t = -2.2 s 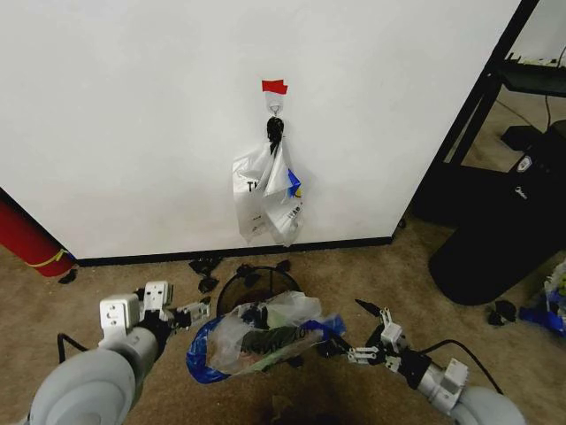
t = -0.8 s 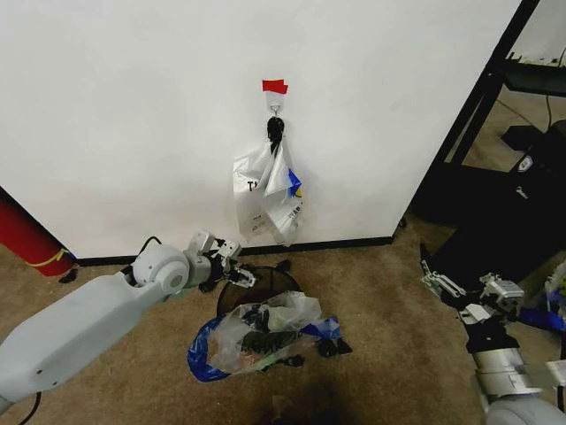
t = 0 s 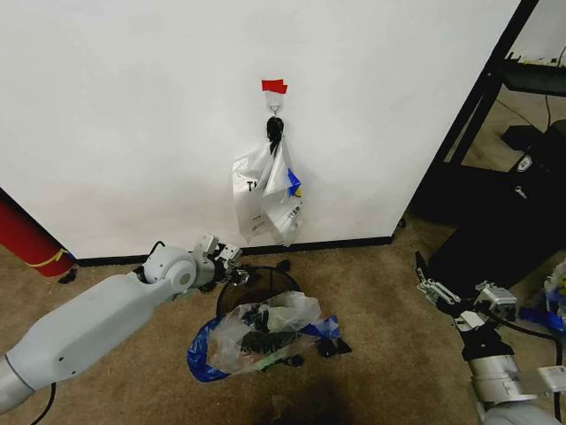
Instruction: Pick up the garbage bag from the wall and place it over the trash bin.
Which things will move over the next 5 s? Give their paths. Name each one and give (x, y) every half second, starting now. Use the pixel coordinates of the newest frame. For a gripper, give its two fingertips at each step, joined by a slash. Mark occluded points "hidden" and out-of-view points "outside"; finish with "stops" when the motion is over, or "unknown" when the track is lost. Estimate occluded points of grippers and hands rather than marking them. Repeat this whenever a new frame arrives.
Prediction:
translucent plastic bag with blue handles: (263, 336) (287, 328) (302, 319) (306, 313) (304, 306) (297, 302) stops
black mesh trash bin: (261, 311) (272, 313) (278, 310) (283, 306) (284, 300) (277, 298) stops
robot's left gripper: (245, 271)/(254, 275) (246, 276)/(247, 276) (244, 285)/(245, 285) (245, 290)/(246, 289) (246, 284)/(247, 283) (240, 283)/(241, 283) (224, 278)/(238, 276) (248, 250)/(283, 262) (288, 263)/(318, 285) (287, 267)/(306, 280) (293, 274)/(297, 276)
robot's right gripper: (460, 256)/(420, 256) (460, 256)/(419, 256) (455, 253)/(415, 253) (447, 251)/(407, 251) (446, 256)/(407, 255) (444, 256)/(406, 255) (441, 256)/(403, 255) (442, 262)/(405, 258) stops

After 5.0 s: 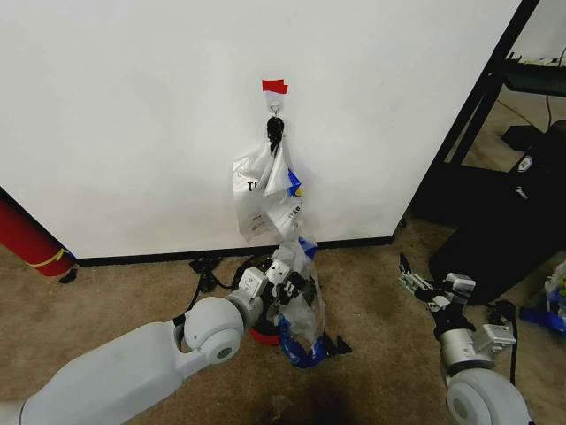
translucent plastic bag with blue handles: (296, 302) (296, 300) (295, 299) (295, 299) (295, 299) (295, 299) (295, 298) (295, 297) (287, 280) stops
black mesh trash bin: (275, 298) (275, 298) (275, 298) (275, 298) (275, 298) (275, 298) (275, 298) (278, 299) (285, 296) (286, 293) (287, 291)
robot's left gripper: (293, 274)/(297, 276) (280, 264)/(280, 264) (277, 267)/(277, 267) (275, 267)/(275, 267) (275, 268)/(275, 268) (273, 267)/(273, 267) (270, 268)/(270, 268) (262, 262)/(263, 262) (232, 255)/(232, 255) (214, 265)/(214, 265) (212, 246)/(229, 252)
robot's right gripper: (440, 262)/(404, 256) (413, 267)/(380, 262) (344, 268)/(314, 275) (331, 276)/(301, 278) (323, 277)/(294, 278) (316, 280)/(294, 281) (310, 283)/(304, 283) (309, 283)/(309, 283) (319, 282)/(318, 282) (320, 282)/(320, 282) (321, 279)/(321, 279)

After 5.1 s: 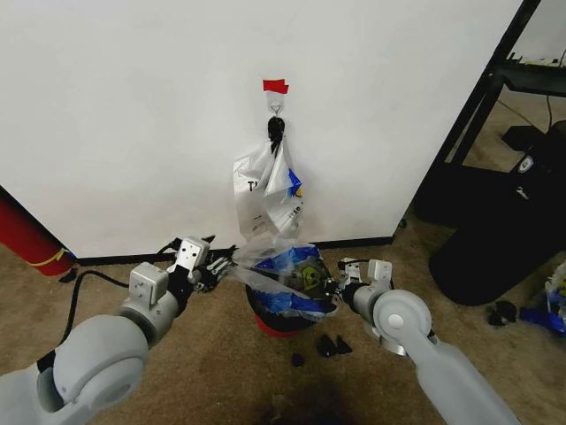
translucent plastic bag with blue handles: (284, 279) (283, 281) (281, 282) (280, 283) (276, 287) (273, 292) (274, 295) (277, 292) (277, 288) (283, 287) (284, 286)
black mesh trash bin: (287, 290) (286, 292) (285, 293) (284, 294) (275, 302) (271, 311) (273, 313) (277, 305) (280, 299) (286, 296) (286, 295)
robot's left gripper: (215, 236)/(236, 246) (258, 247)/(286, 274) (273, 258)/(292, 278) (279, 264)/(283, 269) (276, 248)/(277, 248) (257, 235)/(257, 235) (243, 242)/(243, 242) (230, 246)/(235, 249) (208, 223)/(231, 234) (230, 229)/(261, 248) (279, 260)/(306, 289)
robot's right gripper: (322, 279)/(322, 279) (319, 281)/(318, 281) (319, 282)/(318, 282) (317, 282)/(317, 282) (311, 288)/(311, 288) (305, 291)/(305, 291) (308, 292)/(308, 292) (312, 287)/(312, 287) (317, 285)/(316, 285) (321, 283)/(321, 283) (322, 283)/(321, 283)

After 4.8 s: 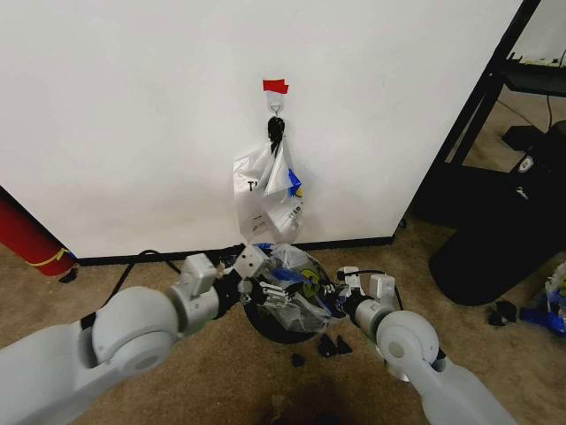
translucent plastic bag with blue handles: (285, 286) (284, 285) (283, 286) (283, 281) (292, 278) (300, 275) stops
black mesh trash bin: (287, 296) (286, 295) (284, 296) (283, 287) (291, 282) (298, 278) stops
robot's left gripper: (272, 252)/(301, 281) (286, 271)/(306, 293) (292, 273)/(297, 278) (291, 291)/(291, 291) (279, 315)/(279, 315) (273, 325)/(273, 326) (257, 320)/(257, 320) (259, 324)/(259, 325) (250, 313)/(263, 328) (251, 280)/(266, 289) (278, 275)/(279, 275)
robot's right gripper: (321, 282)/(321, 282) (319, 281)/(319, 281) (317, 282)/(317, 282) (317, 280)/(317, 280) (340, 274)/(340, 273) (339, 270)/(339, 270) (337, 273)/(336, 273) (337, 272)/(336, 272) (344, 272)/(344, 272) (345, 274)/(344, 274) (334, 269)/(333, 269)

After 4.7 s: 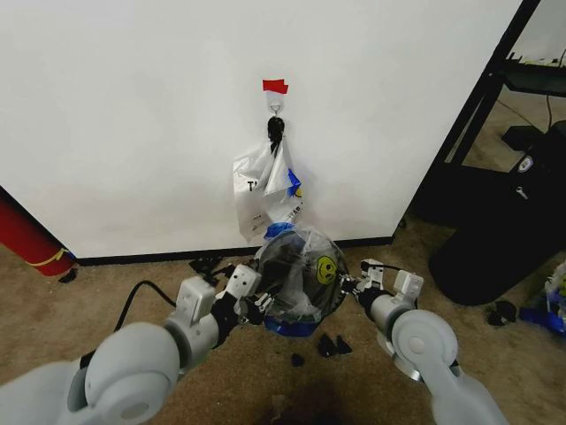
translucent plastic bag with blue handles: (299, 279) (296, 275) (293, 271) (289, 270) (286, 269) (284, 269) (281, 271) (279, 271) (281, 269) (285, 268) (285, 267)
black mesh trash bin: (298, 280) (295, 277) (293, 274) (289, 273) (287, 273) (284, 273) (281, 273) (279, 274) (281, 273) (285, 271) (286, 270)
robot's left gripper: (272, 281)/(280, 286) (292, 274)/(292, 274) (296, 259)/(296, 259) (295, 268)/(295, 268) (290, 265)/(290, 265) (293, 268)/(293, 268) (292, 270)/(292, 270) (293, 272)/(293, 272) (292, 273)/(292, 273) (290, 254)/(290, 254) (299, 240)/(299, 240)
robot's right gripper: (338, 272)/(338, 272) (331, 268)/(331, 268) (334, 268)/(334, 268) (329, 263)/(329, 263) (329, 260)/(329, 260) (326, 259)/(325, 259) (324, 260)/(324, 260) (324, 263)/(324, 262) (324, 260)/(324, 260) stops

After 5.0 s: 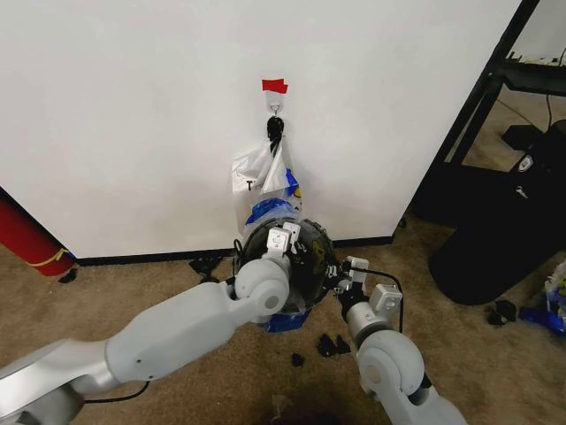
translucent plastic bag with blue handles: (285, 267) (284, 267) (280, 272) (277, 273) (275, 274) (275, 276) (274, 281) stops
black mesh trash bin: (286, 270) (285, 271) (281, 275) (278, 277) (276, 278) stops
robot's left gripper: (299, 240)/(299, 240) (293, 246)/(293, 246) (290, 254)/(290, 254) (292, 258)/(293, 258) (295, 266)/(296, 267) (304, 284)/(304, 284) (310, 281)/(310, 281) (294, 271)/(294, 272) (291, 270)/(291, 270) (290, 270)/(290, 270) (288, 265)/(288, 265)
robot's right gripper: (327, 257)/(326, 257) (328, 257)/(327, 257) (324, 262)/(323, 262) (324, 262)/(324, 262) (324, 262)/(324, 262) (319, 265)/(319, 265) stops

